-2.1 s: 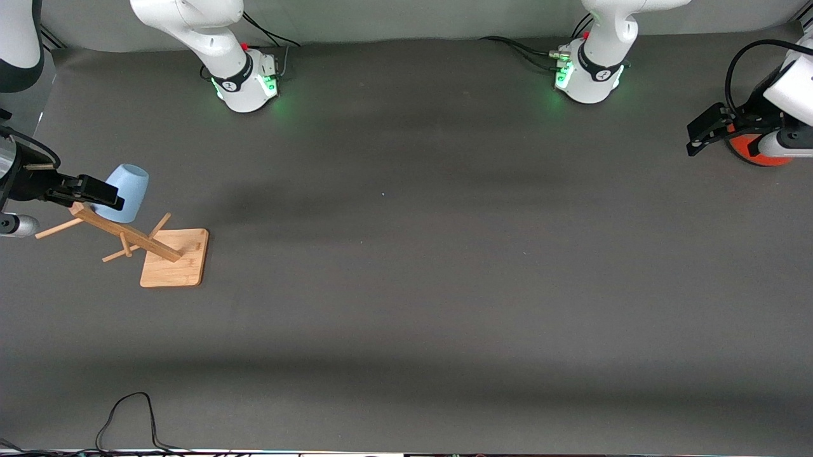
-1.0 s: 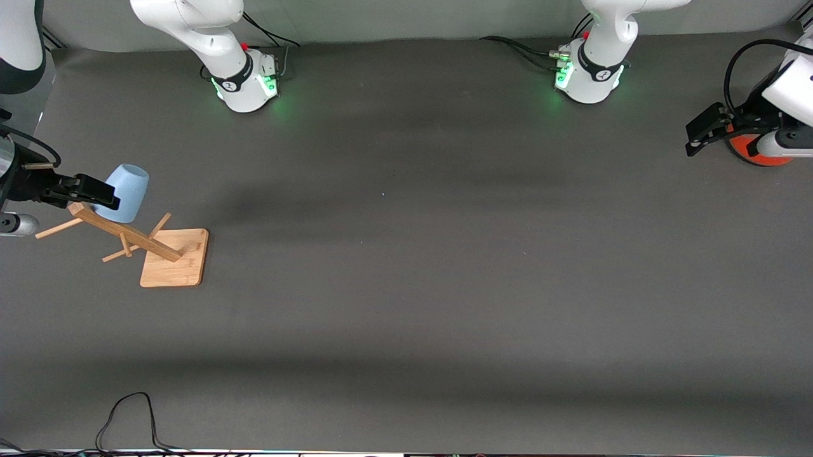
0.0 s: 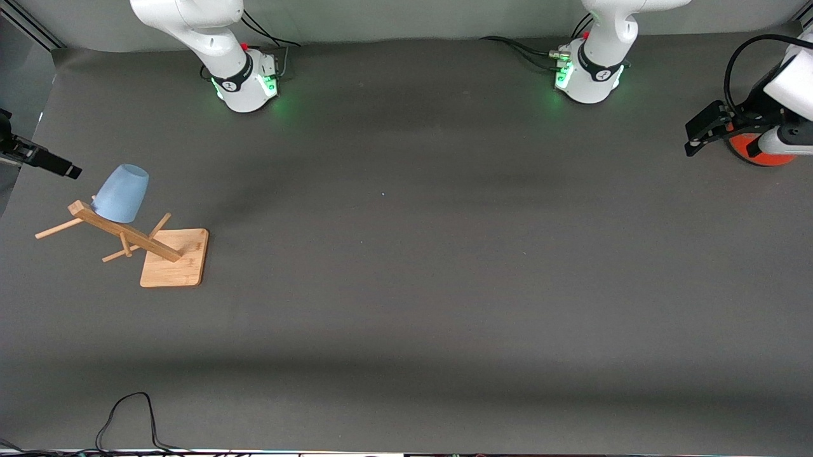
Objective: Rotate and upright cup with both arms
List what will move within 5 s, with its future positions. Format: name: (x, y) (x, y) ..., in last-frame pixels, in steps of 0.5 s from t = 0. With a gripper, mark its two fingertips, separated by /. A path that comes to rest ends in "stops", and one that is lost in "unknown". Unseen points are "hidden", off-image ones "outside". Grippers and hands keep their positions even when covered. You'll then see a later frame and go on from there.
light blue cup: (122, 193) (122, 193) (122, 193) (122, 193) (123, 193) (121, 189) (133, 168) (185, 142) (268, 138) (351, 155) (401, 173)
robot's right gripper: (39, 157)/(78, 173) (58, 154)/(85, 182) (91, 175)/(116, 201) (113, 188)/(136, 212) (117, 190)/(137, 211) (117, 188)/(136, 209) (127, 164)/(146, 186) (172, 134)/(189, 160) (262, 127)/(273, 157) (347, 146)/(352, 176) (406, 167)/(407, 194)

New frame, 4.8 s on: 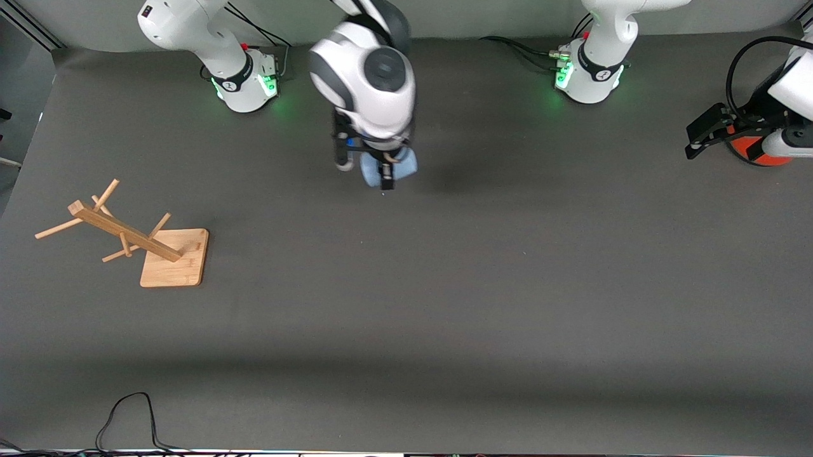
light blue cup: (389, 165) (414, 180) (432, 192) (434, 195) (434, 199) (434, 207) (434, 208) (434, 206) (434, 201) (433, 194) (433, 188)
robot's left gripper: (690, 155)/(748, 156) (692, 155)/(749, 156) (691, 153)/(748, 154) (692, 152)/(748, 152) (695, 155)/(751, 155) (695, 154)/(750, 153) (694, 153)/(750, 153) (693, 153)/(748, 153) (692, 153)/(748, 153) (669, 154)/(722, 149) (547, 172)/(593, 161)
robot's right gripper: (383, 155)/(386, 185) (418, 176)/(417, 202) (426, 183)/(424, 208) (428, 185)/(426, 210) (429, 186)/(427, 215) (418, 166)/(417, 198) (371, 138)/(378, 177) (263, 135)/(285, 177) (136, 146)/(172, 179) (82, 163)/(123, 181) (61, 195)/(109, 197)

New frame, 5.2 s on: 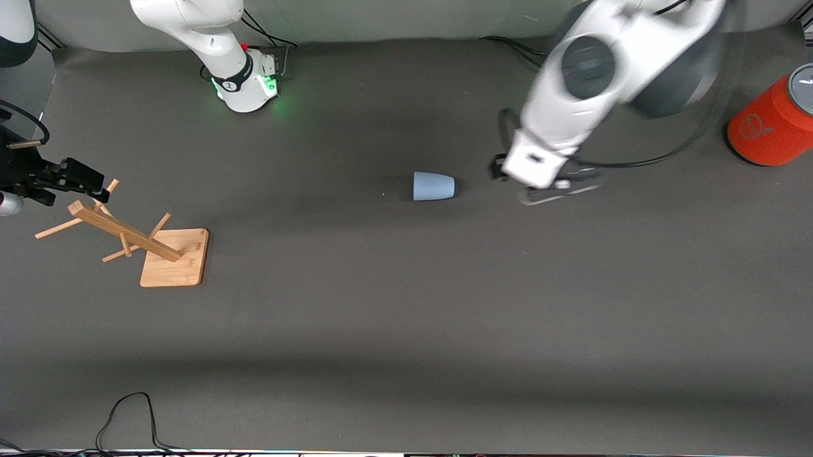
light blue cup: (433, 187) (433, 186) (433, 188) (430, 194) (423, 202) (430, 193) (431, 186) (427, 182) (423, 179) stops
robot's left gripper: (507, 177)/(551, 164) (431, 186)/(466, 171) (404, 183)/(433, 170) (417, 186)/(432, 179) (427, 188)/(430, 187) (448, 186)/(451, 186) (434, 172)/(437, 172) (429, 169)/(436, 170) (421, 172)/(454, 176) (501, 196)/(546, 194) (644, 209)/(694, 207)

